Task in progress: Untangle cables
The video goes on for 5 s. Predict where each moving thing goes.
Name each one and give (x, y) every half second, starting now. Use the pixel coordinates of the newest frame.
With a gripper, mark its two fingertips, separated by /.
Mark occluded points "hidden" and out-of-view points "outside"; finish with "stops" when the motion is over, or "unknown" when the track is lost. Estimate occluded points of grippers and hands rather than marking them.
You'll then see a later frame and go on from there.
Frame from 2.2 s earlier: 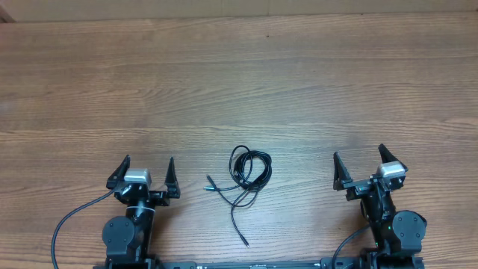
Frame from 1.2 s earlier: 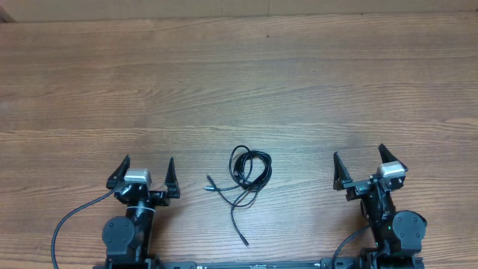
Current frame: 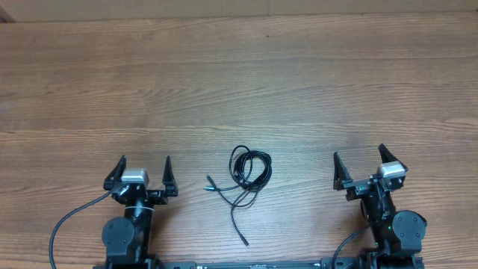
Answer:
long coiled black cable: (249, 177) (249, 177) (249, 177) (249, 177) (249, 177) (249, 177) (250, 167) (251, 156) (251, 149) (249, 146) (247, 144)
short black cable: (242, 173) (242, 173) (242, 173) (242, 173) (242, 173) (242, 173) (244, 164) (246, 155) (246, 150) (244, 148) (242, 146)
robot's left gripper: (126, 158)/(167, 157) (125, 162)/(167, 162) (115, 149)/(161, 151) (147, 121)/(188, 141) (224, 132)/(247, 167) (238, 131)/(256, 159) (251, 142)/(259, 160) (251, 145)/(251, 146) (223, 135)/(238, 134) (215, 115)/(236, 120) (229, 134)/(235, 134)

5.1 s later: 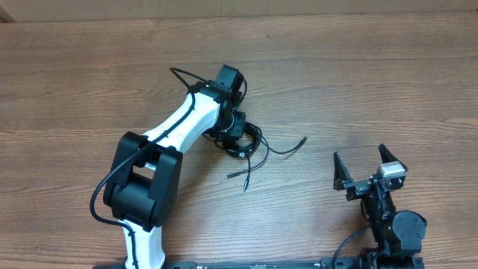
long coiled black cable: (246, 143) (244, 142) (241, 140) (237, 137) (257, 118) (268, 108) (270, 104) (274, 110) (295, 121) (307, 131) (313, 135)
short black cable: (242, 146) (239, 144) (237, 142) (234, 139) (253, 121) (264, 112) (267, 109) (271, 113) (293, 120) (305, 128) (311, 131)
robot's left gripper: (226, 133)/(236, 134) (217, 115)/(233, 115) (209, 133)/(223, 132) (216, 135)/(217, 135) (238, 112)/(238, 111) (245, 113)/(245, 113) (250, 119)/(250, 119) (241, 109)/(241, 109) (273, 99)/(274, 99) (288, 113)/(288, 114) (305, 115)/(306, 115)
robot's right gripper: (339, 153)/(380, 147) (339, 153)/(380, 147) (339, 153)/(380, 147) (339, 153)/(380, 147) (338, 154)/(378, 147) (329, 158)/(349, 154) (318, 168)/(327, 165) (314, 143)/(317, 150) (307, 137)/(310, 147) (315, 139)/(317, 145) (317, 142)/(317, 143)

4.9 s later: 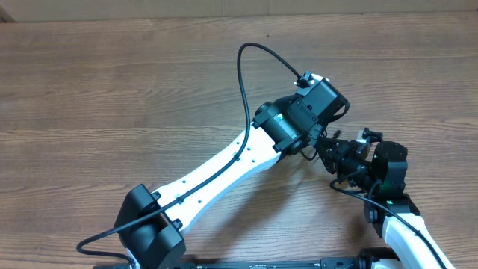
long coiled black cable: (311, 137) (320, 123) (296, 111) (276, 91) (277, 90) (286, 97) (287, 104) (285, 107) (276, 116) stops
short black cable: (309, 134) (320, 119) (292, 105) (271, 85) (274, 82) (283, 89) (286, 95) (286, 98) (274, 106) stops
robot's left gripper: (299, 114)/(299, 115) (331, 102)/(332, 102) (289, 79)/(290, 79) (266, 57)/(266, 57) (280, 68)/(280, 68) (289, 74)/(289, 74) (296, 77)/(296, 77) (298, 73)/(298, 73) (263, 79)/(279, 73) (257, 89)/(274, 92) (263, 88)/(264, 88)
robot's right gripper: (317, 142)/(317, 143) (317, 143)/(317, 143) (318, 143)/(318, 143) (317, 139)/(321, 143) (316, 115)/(326, 125) (315, 109)/(330, 113) (290, 121)/(307, 113) (296, 119)/(296, 119) (292, 125)/(292, 125) stops

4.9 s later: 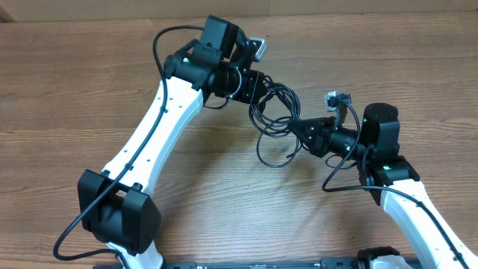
long coiled black cable: (276, 117) (270, 110) (270, 108) (274, 111) (278, 114) (276, 112) (275, 108) (276, 103) (275, 98) (270, 96) (267, 94)
short black cable: (274, 107) (271, 99) (271, 97) (275, 100) (280, 102) (278, 102) (277, 98) (279, 92) (277, 88) (270, 86) (264, 85)
robot's left gripper: (264, 91)/(264, 91) (262, 80)/(262, 80) (274, 86)/(274, 86) (286, 92)/(286, 92) (287, 92)/(287, 92) (294, 93)/(294, 93) (297, 90)/(297, 90) (286, 73)/(286, 73) (275, 67)/(275, 67) stops
robot's right gripper: (292, 125)/(292, 125) (285, 125)/(295, 119) (288, 109)/(305, 101) (295, 105)/(313, 100) (297, 110)/(310, 107) (293, 104)/(303, 98) (299, 102)/(299, 102) (310, 106)/(310, 106) (325, 108)/(329, 108) (301, 107)/(316, 103) (281, 109)/(296, 98)

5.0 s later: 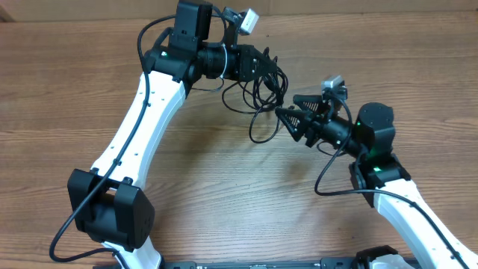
long coiled black cable: (267, 93) (268, 94) (266, 94) (275, 89) (291, 84) (305, 96) (312, 116) (314, 117) (317, 117) (308, 108) (293, 92)
short black cable: (264, 84) (265, 84) (263, 82) (273, 78) (290, 76) (305, 88) (313, 106) (315, 106) (317, 105) (309, 96) (295, 81)
robot's left gripper: (274, 66)/(274, 66) (276, 67)/(276, 67) (281, 69)/(281, 69) (289, 64)/(289, 63) (282, 56)/(282, 56) (274, 50)/(274, 50) (250, 64)/(259, 61) (264, 68)/(292, 67) (271, 79)/(296, 86) (297, 91)/(310, 97) (285, 83)/(285, 83)
robot's right gripper: (280, 108)/(295, 98) (272, 102)/(290, 91) (276, 93)/(287, 88) (280, 91)/(280, 91) (319, 83)/(319, 83) (329, 92)/(329, 92) (308, 92)/(308, 92) (323, 91)/(334, 94) (352, 91)/(374, 107) (352, 102)/(374, 120) (344, 110)/(366, 127)

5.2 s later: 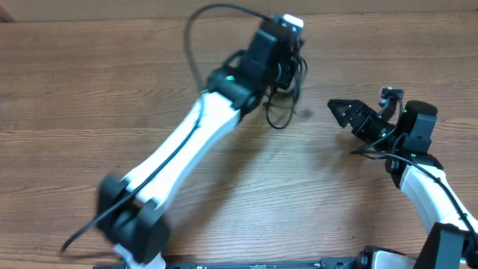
long coiled black cable: (287, 86) (297, 109) (295, 121) (277, 119) (267, 114) (268, 118) (272, 118) (276, 117) (273, 115) stops
short black cable: (289, 75) (304, 91) (294, 90) (274, 78) (273, 74) (281, 80) (285, 71) (205, 53) (124, 53) (111, 71) (114, 87)
robot's left gripper: (285, 55)/(285, 55) (304, 71)/(304, 71) (296, 62)/(296, 62) (272, 34)/(272, 34) (281, 34)/(282, 34) (302, 44)/(302, 44) (295, 40)/(296, 40) outside outside (92, 18)/(92, 18) (51, 36)/(51, 36)
robot's right gripper: (332, 104)/(349, 116) (292, 106)/(303, 111) (303, 119)/(320, 132) (297, 126)/(321, 138) (299, 104)/(310, 115) (280, 106)/(287, 128) (287, 102)/(287, 107) (321, 132)/(321, 132) (332, 129)/(341, 139) (327, 129)/(348, 155) (327, 129)/(348, 155)

